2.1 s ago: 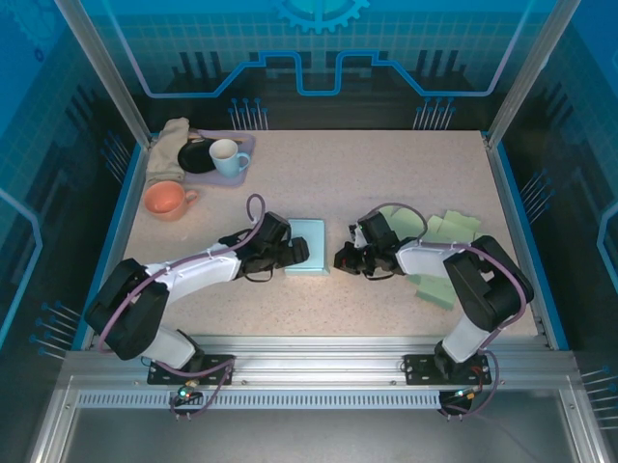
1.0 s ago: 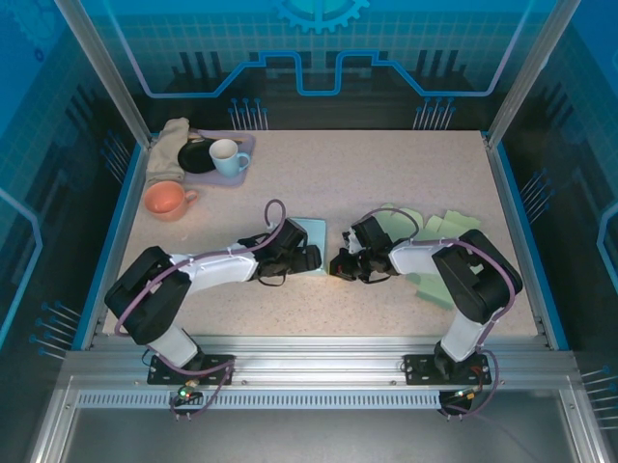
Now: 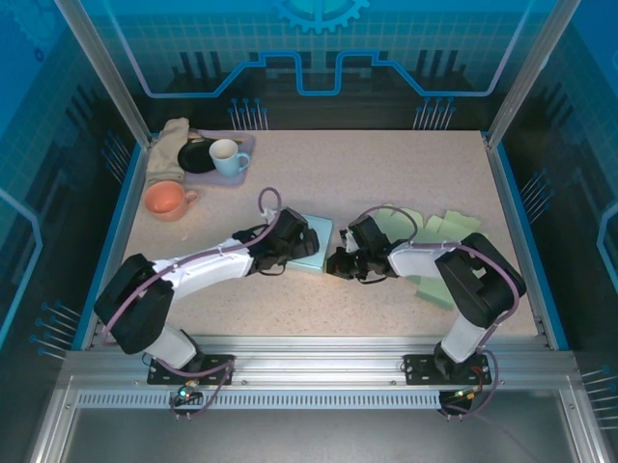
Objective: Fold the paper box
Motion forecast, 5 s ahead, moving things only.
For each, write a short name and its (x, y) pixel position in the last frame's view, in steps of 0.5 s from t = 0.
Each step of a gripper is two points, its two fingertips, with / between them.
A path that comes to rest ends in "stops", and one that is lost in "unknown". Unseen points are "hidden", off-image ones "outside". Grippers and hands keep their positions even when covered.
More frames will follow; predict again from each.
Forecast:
light blue paper box: (310, 243) (310, 243) (311, 243) (312, 243) (310, 241) (303, 233) (295, 206) (286, 196) (276, 195) stops
robot's left gripper: (279, 249)/(310, 241) (263, 267)/(292, 256) (282, 266)/(306, 253) (290, 272)/(313, 257) (292, 267)/(313, 253) (278, 249)/(299, 237) (269, 216)/(289, 207) (255, 191)/(276, 183) (241, 189)/(267, 180) (240, 195)/(268, 184) (268, 196)/(300, 195)
robot's right gripper: (327, 270)/(328, 270) (330, 229)/(344, 229) (317, 207)/(331, 204) (310, 216)/(323, 212) (311, 220)/(322, 217) (314, 223)/(323, 221) (312, 208)/(321, 207) (299, 189)/(307, 190) (295, 199)/(307, 199) (345, 198)/(362, 198) (423, 226)/(453, 239)

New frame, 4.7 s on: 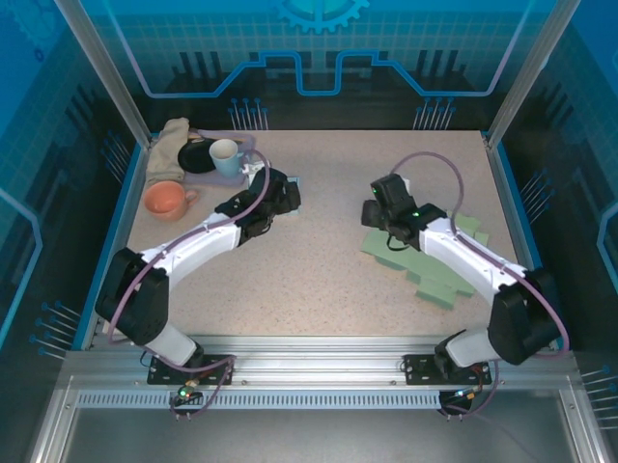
green paper box blank: (429, 253) (429, 253) (429, 253) (429, 253) (434, 254) (441, 237) (418, 220) (394, 248) (389, 256) stops
robot's left gripper: (257, 197)/(288, 190) (271, 198)/(302, 199) (278, 204)/(308, 207) (281, 206)/(311, 210) (283, 207)/(312, 211) (282, 205)/(312, 208) (266, 201)/(298, 199) (240, 214)/(272, 205) (282, 233)/(312, 231) (324, 222)/(351, 221) (337, 229)/(347, 229)
robot's right gripper: (371, 211)/(395, 214) (457, 223)/(483, 243) (475, 197)/(486, 223) (472, 203)/(477, 227) (463, 211)/(467, 229) (466, 202)/(466, 202) (395, 160)/(395, 160) (339, 205)/(355, 209) (370, 210)/(404, 214) (402, 212)/(436, 219) (394, 215)/(424, 221)

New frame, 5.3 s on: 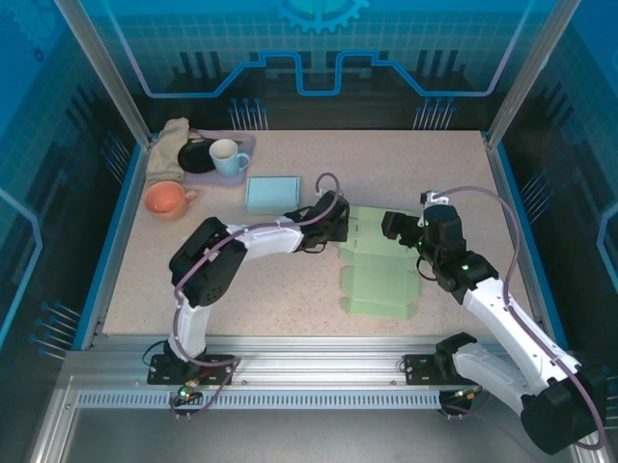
green paper box blank: (379, 258) (343, 250) (336, 251) (335, 255) (335, 257) (333, 259) (324, 258) (323, 254) (323, 251) stops
robot's left gripper: (338, 226)/(339, 226) (301, 215)/(301, 215) (291, 217)/(291, 217) (292, 221)/(293, 221) (293, 223)/(293, 224) (292, 224)/(293, 224) (279, 216)/(283, 217) (274, 203)/(283, 201) (293, 210)/(305, 208) (297, 200)/(311, 198) (306, 201)/(318, 201)
robot's right gripper: (391, 215)/(421, 221) (349, 191)/(374, 178) (354, 212)/(361, 194) (360, 215)/(364, 202) (361, 221)/(363, 212) (360, 224)/(362, 218) (355, 222)/(355, 222) stops

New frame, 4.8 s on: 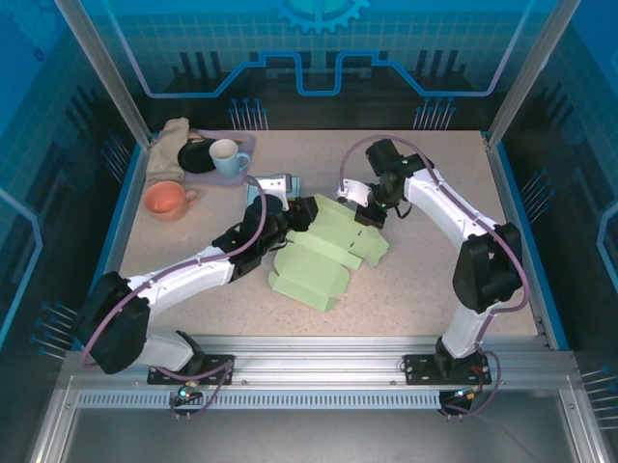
green paper box blank: (322, 250) (319, 249) (317, 250) (320, 248) (320, 248) (320, 248) (320, 248) (322, 250) (327, 258) (333, 261) (335, 252)
robot's left gripper: (301, 200)/(313, 199) (317, 208)/(328, 208) (316, 204)/(328, 205) (301, 229)/(315, 231) (301, 227)/(320, 232) (275, 217)/(296, 220) (288, 224)/(308, 227) (303, 231)/(322, 232) (271, 229)/(291, 230) (260, 239)/(277, 239) (263, 241)/(277, 242)
robot's right gripper: (358, 220)/(358, 220) (356, 219)/(356, 219) (354, 220)/(354, 220) (355, 218)/(355, 218) (355, 218)/(355, 218) (355, 218)/(355, 218) (355, 219)/(355, 219) (355, 219)/(355, 219) (351, 219)/(351, 219) (343, 213)/(343, 213) (342, 209)/(342, 209)

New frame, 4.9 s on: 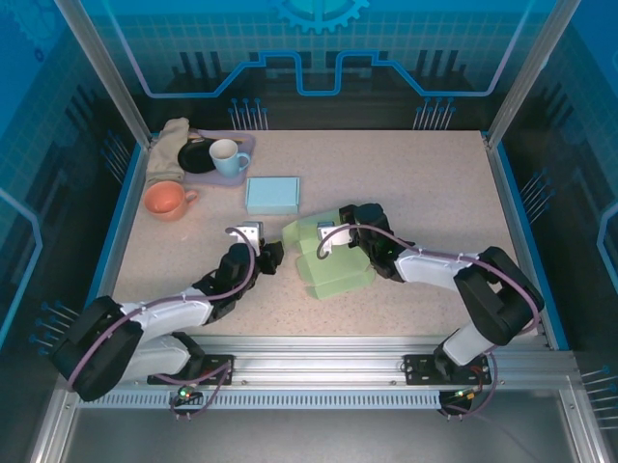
robot's left gripper: (263, 240)/(277, 241) (264, 247)/(277, 248) (271, 240)/(286, 242) (280, 242)/(294, 245) (288, 241)/(302, 244) (291, 242)/(307, 244) (294, 239)/(310, 241) (296, 232)/(310, 234) (290, 229)/(301, 228) (285, 227)/(290, 226) (285, 229)/(295, 228)

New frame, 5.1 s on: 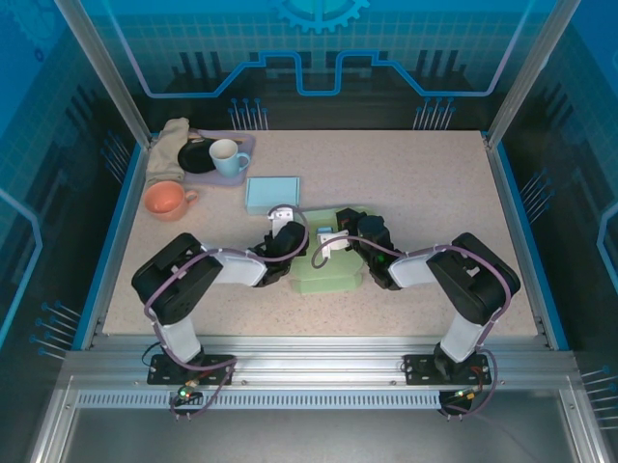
green paper box blank: (330, 249) (328, 246) (324, 245) (322, 246) stops
robot's left gripper: (283, 231)/(296, 230) (292, 228)/(298, 227) (289, 225)/(292, 225) (284, 227)/(296, 226) (289, 224)/(294, 224) (286, 224)/(292, 223) (278, 228)/(298, 228) (286, 225)/(306, 226) (293, 221)/(299, 221) (288, 219)/(291, 219) (280, 224)/(294, 223)

